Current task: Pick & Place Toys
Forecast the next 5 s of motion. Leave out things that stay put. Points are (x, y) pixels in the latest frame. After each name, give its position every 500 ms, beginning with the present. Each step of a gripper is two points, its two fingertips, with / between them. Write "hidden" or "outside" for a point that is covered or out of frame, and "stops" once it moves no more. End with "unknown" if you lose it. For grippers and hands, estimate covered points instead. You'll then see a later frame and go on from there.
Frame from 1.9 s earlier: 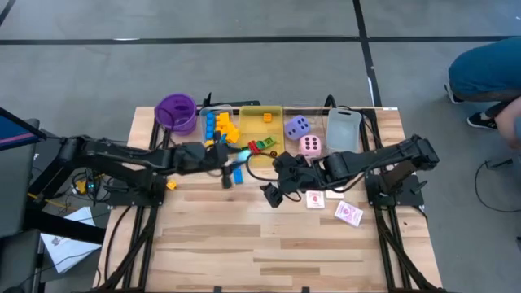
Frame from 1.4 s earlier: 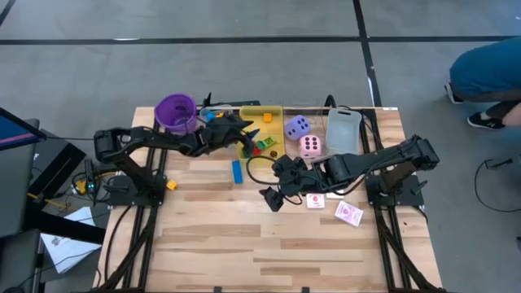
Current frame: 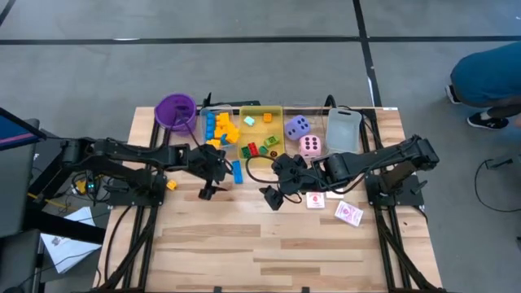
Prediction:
long blue block: (237, 172) (237, 172) hidden hidden hidden (237, 184) (236, 185) (239, 201) stops
robot's left gripper: (232, 175)/(228, 190) (238, 178)/(234, 192) (237, 180)/(233, 194) (239, 196)/(236, 208) (249, 196)/(243, 210) (243, 182)/(238, 196) (233, 183)/(232, 196) (236, 198)/(242, 206) (251, 192)/(250, 207) (241, 193)/(235, 207) (236, 190)/(228, 203)
robot's right gripper: (260, 189)/(274, 173) (260, 188)/(276, 176) (259, 199)/(275, 187) (260, 201)/(276, 189) (260, 203)/(276, 190) (261, 206)/(276, 193) (261, 206)/(276, 193) (260, 203)/(275, 190) (260, 201)/(275, 187) (260, 208)/(274, 193) (259, 206)/(275, 194)

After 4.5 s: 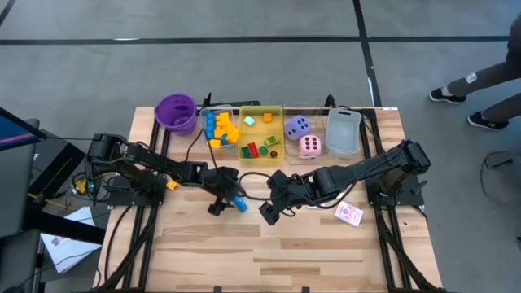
long blue block: (239, 203) (238, 203) (237, 203) (236, 202) (235, 198) (234, 195) (232, 192) stops
robot's left gripper: (241, 193)/(235, 207) (236, 190)/(228, 203) (233, 194)/(226, 206) (230, 196)/(227, 208) (230, 198)/(228, 205) (233, 189)/(232, 197) (224, 194)/(222, 199) (226, 189)/(223, 193) stops
robot's right gripper: (260, 208)/(274, 193) (259, 206)/(275, 194) (259, 206)/(274, 193) (259, 206)/(274, 193) (259, 205)/(274, 191) (248, 195)/(261, 176) (244, 197)/(247, 171) (239, 199)/(240, 172) (239, 202)/(239, 176) (238, 198)/(239, 179) (237, 198)/(237, 187)

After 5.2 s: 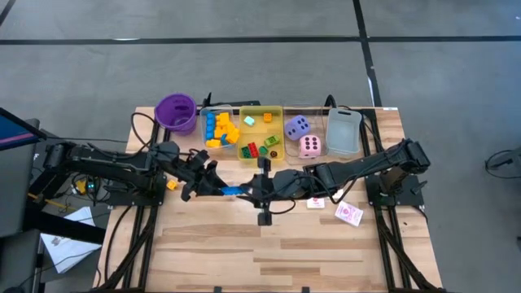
long blue block: (234, 190) (234, 192) (235, 193) (236, 193) (237, 191) (237, 190) (235, 184) (253, 162) (260, 151) (264, 144) (263, 145)
robot's left gripper: (229, 188)/(225, 193) (229, 187)/(225, 191) (229, 186)/(225, 191) (229, 186)/(224, 191) (229, 186)/(225, 191) (229, 187)/(225, 191) (230, 182)/(226, 188) (232, 165)/(228, 172) (233, 150)/(232, 157) (234, 157)/(232, 164) (214, 178)/(216, 187)
robot's right gripper: (237, 197)/(237, 190) (237, 197)/(237, 192) (244, 204)/(244, 188) (243, 203)/(243, 186) (243, 198)/(243, 183) (242, 190)/(243, 186) (243, 187)/(244, 184) (255, 175)/(257, 173) (269, 131)/(273, 130) (254, 135)/(262, 129) (240, 181)/(243, 170)

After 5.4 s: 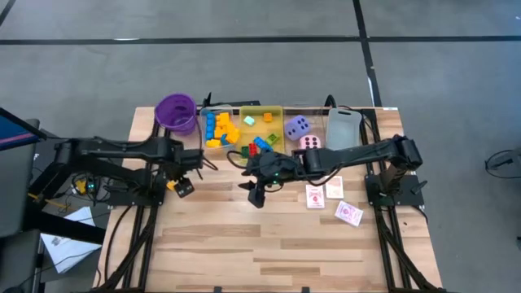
robot's left gripper: (179, 177)/(184, 187) (173, 178)/(177, 189) (168, 179)/(171, 190) (171, 179)/(175, 190) (166, 181)/(170, 192) (168, 183)/(172, 194) (171, 186)/(174, 195) (171, 188)/(173, 194) (176, 186)/(178, 192) (213, 180)/(215, 185) (243, 154)/(245, 159)
robot's right gripper: (239, 186)/(242, 176) (238, 195)/(241, 185) (237, 199)/(239, 188) (237, 198)/(239, 188) (237, 202)/(240, 191) (237, 204)/(240, 194) (237, 204)/(240, 194) (237, 202)/(240, 192) (237, 202)/(240, 192) (233, 183)/(236, 172) (237, 165)/(239, 152)

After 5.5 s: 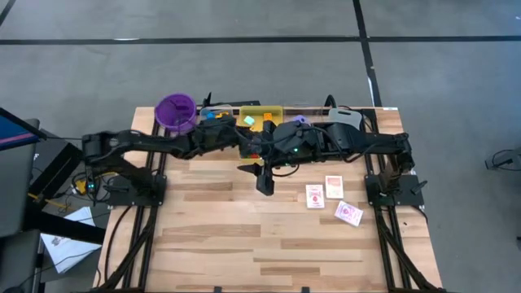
robot's left gripper: (254, 130)/(258, 133) (256, 131)/(262, 135) (263, 152)/(265, 160) (265, 170)/(265, 179) stops
robot's right gripper: (239, 167)/(241, 155) (240, 169)/(243, 156) (283, 149)/(292, 140) (285, 192)/(294, 188) (302, 223)/(312, 221) (295, 213)/(307, 211) (316, 193)/(327, 190) (309, 193)/(314, 192) (308, 199)/(317, 196) (303, 207)/(318, 207) (301, 206)/(320, 205)

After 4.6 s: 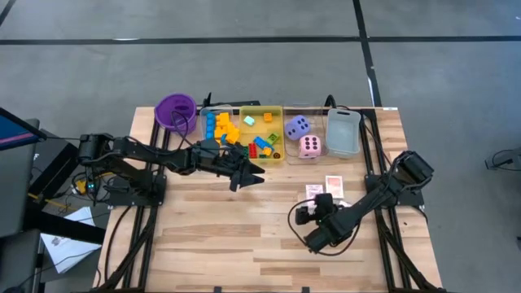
robot's right gripper: (302, 207)/(319, 206) (302, 205)/(321, 205) (304, 204)/(324, 203) (307, 202)/(327, 199) (307, 206)/(327, 201) (308, 204)/(329, 200) (312, 208)/(332, 204) (307, 207)/(327, 202) (307, 202)/(327, 199) (307, 202)/(324, 199) (305, 203)/(320, 200)

